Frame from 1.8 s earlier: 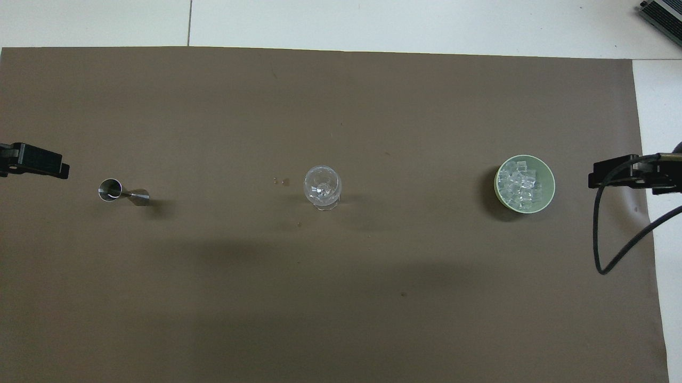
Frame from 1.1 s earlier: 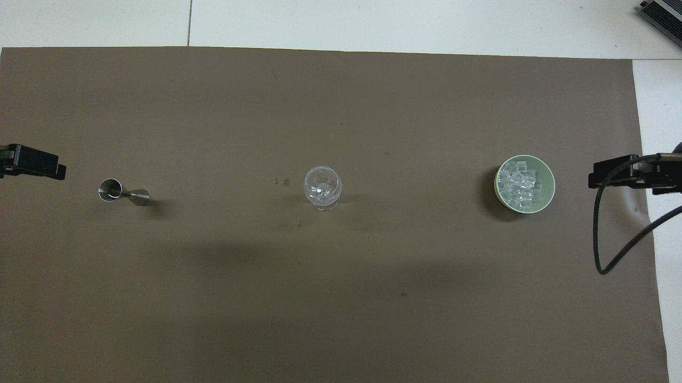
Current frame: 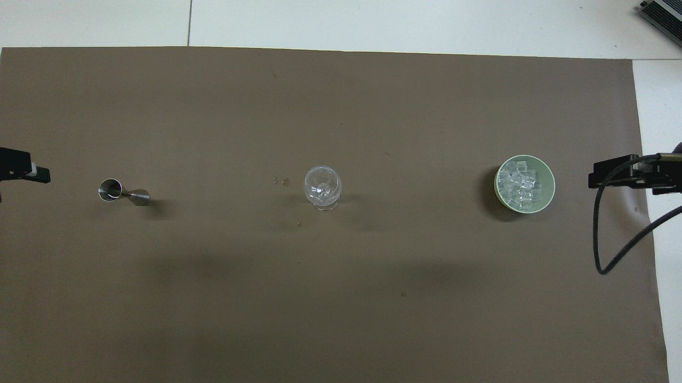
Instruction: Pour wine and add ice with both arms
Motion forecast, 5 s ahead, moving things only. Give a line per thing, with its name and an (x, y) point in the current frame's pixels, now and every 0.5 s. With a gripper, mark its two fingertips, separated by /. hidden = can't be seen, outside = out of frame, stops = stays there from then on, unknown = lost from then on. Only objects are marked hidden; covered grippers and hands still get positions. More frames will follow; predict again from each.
robot's left gripper: (44, 176)/outside (40, 185)/(9, 225) (43, 184)/(15, 227) (30, 177)/(13, 224) (20, 177)/(22, 227) (36, 180)/(46, 227) (45, 175)/(62, 218) (61, 185)/(80, 222) (79, 187)/(97, 221) (87, 187)/(104, 221) (87, 183)/(105, 218)

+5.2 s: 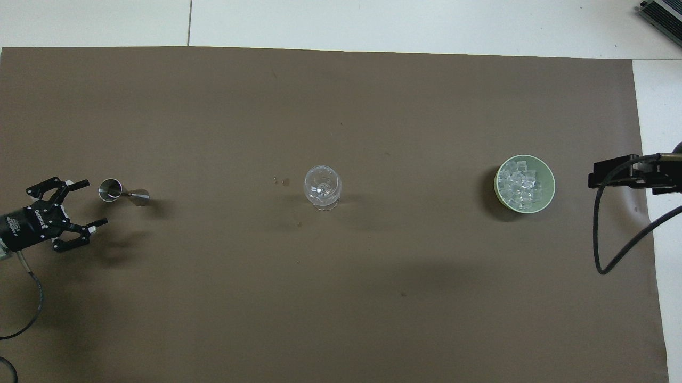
robot's left gripper: (88, 183)/(105, 217) (89, 181)/(106, 216) (91, 180)/(108, 215) (93, 182)/(108, 216) (100, 182)/(115, 216) (105, 180)/(120, 215) (109, 180)/(124, 214) (116, 179)/(131, 213) (120, 180)/(133, 210) (122, 181)/(134, 206) (125, 183)/(134, 202)

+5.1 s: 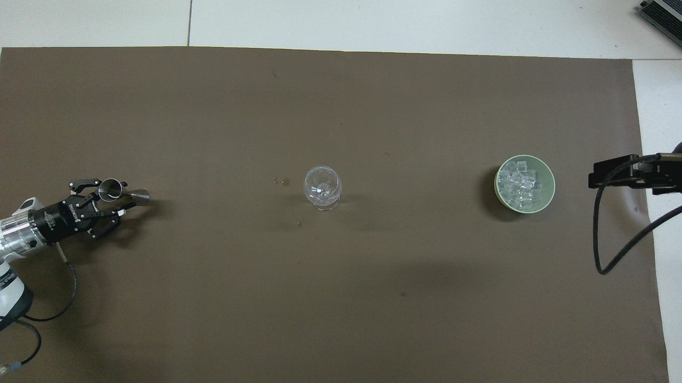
steel jigger: (124, 194) (124, 193) (125, 192) (130, 187) (136, 181) (158, 165) (187, 152) (205, 147) (217, 147) (240, 149) (259, 151)
robot's left gripper: (125, 183)/(134, 202) (128, 187)/(132, 196) (130, 186)/(134, 194) (135, 182)/(138, 190) (139, 175)/(143, 183) (160, 160)/(163, 169) (192, 146)/(195, 155) (205, 142)/(209, 151) (217, 142)/(222, 151) (239, 145)/(244, 154) (252, 145)/(257, 154)

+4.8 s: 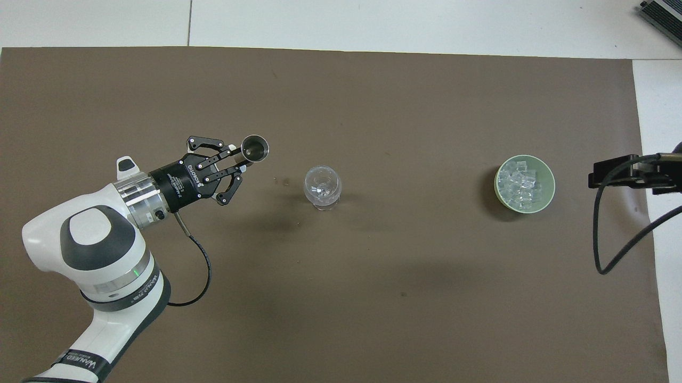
steel jigger: (253, 150) (269, 152) (280, 153) (287, 155) (292, 157) (295, 160) (295, 164) stops
robot's left gripper: (248, 145)/(253, 154) (261, 146)/(266, 155) (271, 146)/(276, 156) (274, 144)/(279, 153) (282, 148)/(286, 158) (285, 150)/(288, 159) (287, 154)/(290, 163) stops

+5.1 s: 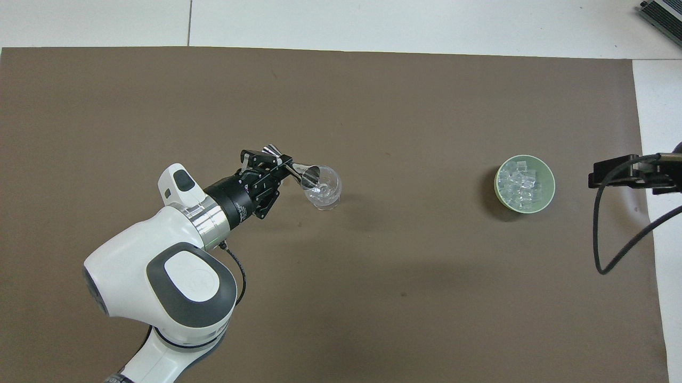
steel jigger: (293, 166) (292, 166) (292, 164) (292, 161) (292, 160) (291, 158) (292, 156) (296, 156) (296, 154) (297, 152) (298, 149)
robot's left gripper: (287, 156)/(288, 165) (287, 155)/(287, 164) (288, 154)/(288, 163) (288, 150)/(288, 159) (288, 148)/(287, 157) (286, 147)/(285, 156) (288, 146)/(287, 154) (293, 145)/(291, 154) (293, 143)/(291, 152) stops

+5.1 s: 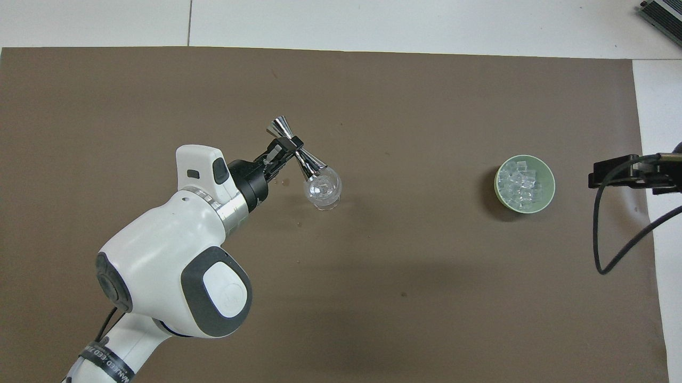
steel jigger: (298, 148) (299, 146) (302, 144) (300, 141) (283, 137) (215, 131) (130, 145) (95, 160) (94, 169) (94, 176) (107, 179)
robot's left gripper: (298, 139)/(293, 145) (300, 136)/(294, 142) (303, 134)/(296, 139) (303, 132)/(296, 136) (291, 125)/(286, 132) (211, 117)/(211, 128) (116, 136)/(122, 147) (95, 152)/(102, 162) (96, 164)/(102, 173) (97, 171)/(103, 180) (111, 175)/(116, 183)
robot's right gripper: (655, 186)/(594, 180) (655, 186)/(594, 180) (655, 186)/(594, 180) (655, 186)/(594, 180) (655, 186)/(594, 180) (655, 186)/(594, 180) (655, 186)/(594, 180) (655, 186)/(594, 180) (650, 184)/(591, 178) (619, 172)/(566, 167) (578, 160)/(535, 167)

